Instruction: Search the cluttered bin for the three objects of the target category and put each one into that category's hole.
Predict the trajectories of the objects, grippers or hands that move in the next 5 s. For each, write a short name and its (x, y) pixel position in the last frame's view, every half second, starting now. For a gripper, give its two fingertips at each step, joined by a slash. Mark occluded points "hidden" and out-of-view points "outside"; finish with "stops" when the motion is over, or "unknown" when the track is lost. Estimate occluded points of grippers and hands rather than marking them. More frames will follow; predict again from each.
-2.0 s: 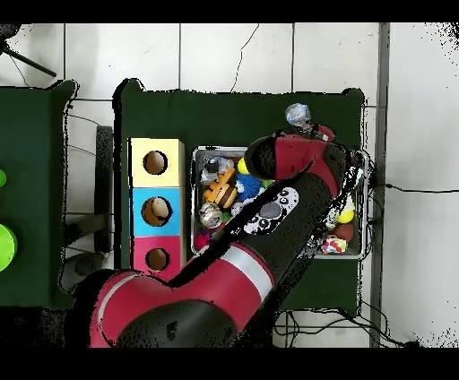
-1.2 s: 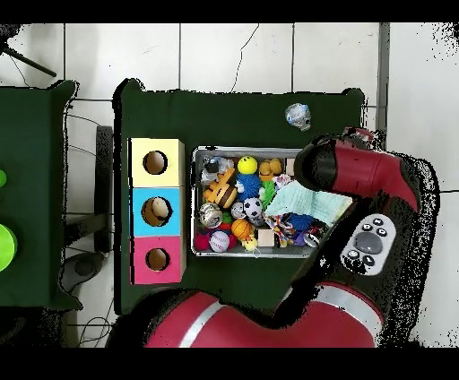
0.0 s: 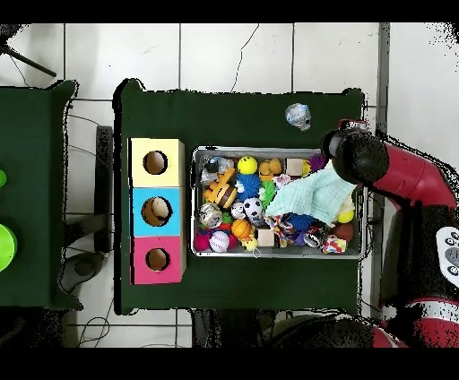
gripper: (349, 133)/(349, 133) (330, 128)/(330, 128) (320, 115)/(320, 115) (310, 104)/(310, 104) (308, 96)/(308, 96) (315, 89)/(315, 89) (313, 89)/(313, 89) (296, 91)/(296, 91) (286, 91)/(286, 91) (278, 100)/(278, 100) (277, 113)/(277, 113)

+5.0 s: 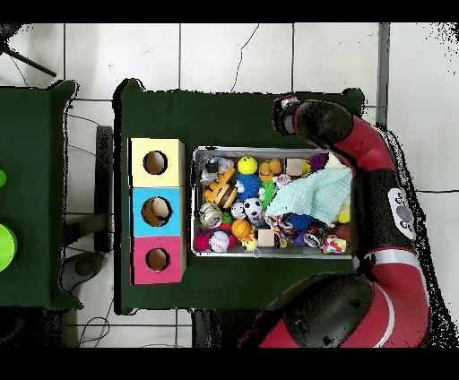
gripper: (277, 113)/(277, 113) (284, 113)/(284, 113) (303, 107)/(303, 107) (318, 92)/(318, 92) (321, 92)/(321, 92) (305, 93)/(305, 93) (284, 102)/(284, 102) (270, 113)/(270, 113) (278, 116)/(278, 116) (286, 119)/(286, 119) (295, 120)/(295, 120)

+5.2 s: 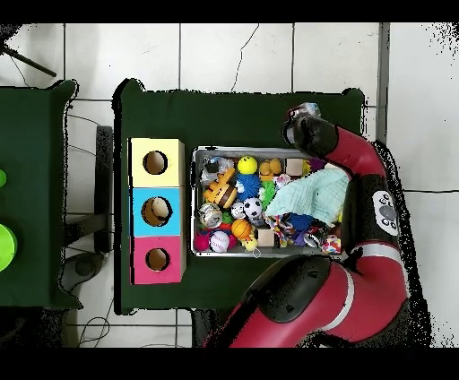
crumpled clear plastic bottle: (308, 114) (319, 113) (318, 113) (318, 113) hidden hidden (318, 113) stops
gripper: (296, 119)/(296, 119) (308, 122)/(308, 122) (306, 131)/(306, 131) (299, 135)/(299, 135) (317, 112)/(317, 112) (329, 104)/(329, 104) (340, 99)/(340, 99) (340, 103)/(340, 103) (343, 102)/(343, 102) (349, 97)/(349, 97) (348, 79)/(348, 79)

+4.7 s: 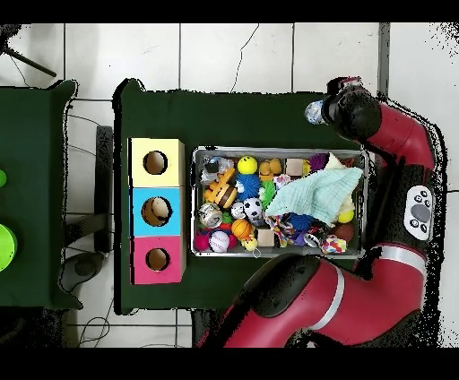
gripper: (350, 89)/(350, 89) (341, 71)/(341, 71) (330, 62)/(330, 62) (326, 60)/(326, 60) (316, 64)/(316, 64) (304, 69)/(304, 69) (295, 79)/(295, 79) (296, 88)/(296, 88) (312, 89)/(312, 89) (336, 85)/(336, 85) (334, 86)/(334, 86)

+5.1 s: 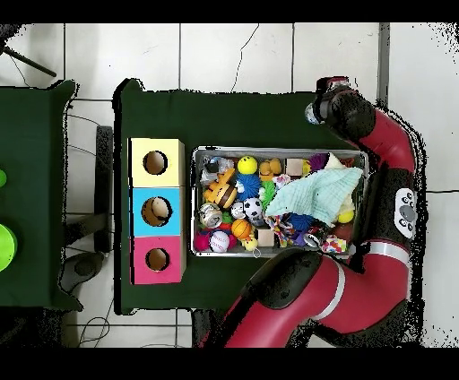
gripper: (332, 89)/(332, 89) (324, 96)/(324, 96) (317, 101)/(317, 101) (318, 97)/(318, 97) (314, 95)/(314, 95) (299, 104)/(299, 104) (291, 120)/(291, 120) (302, 128)/(302, 128) (325, 130)/(325, 130) (341, 132)/(341, 132) (344, 127)/(344, 127)

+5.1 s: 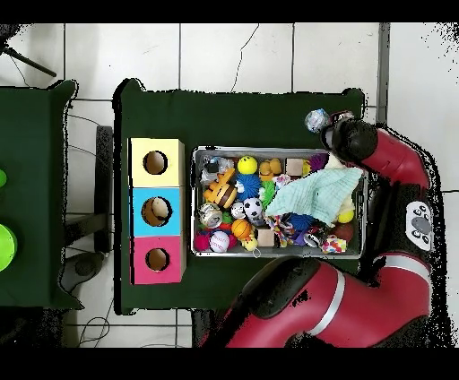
gripper: (344, 125)/(344, 125) (340, 119)/(340, 119) (334, 106)/(334, 106) (326, 102)/(326, 102) (319, 102)/(319, 102) (303, 108)/(303, 108) (292, 117)/(292, 117) (300, 125)/(300, 125) (307, 135)/(307, 135) (324, 147)/(324, 147) (363, 133)/(363, 133)

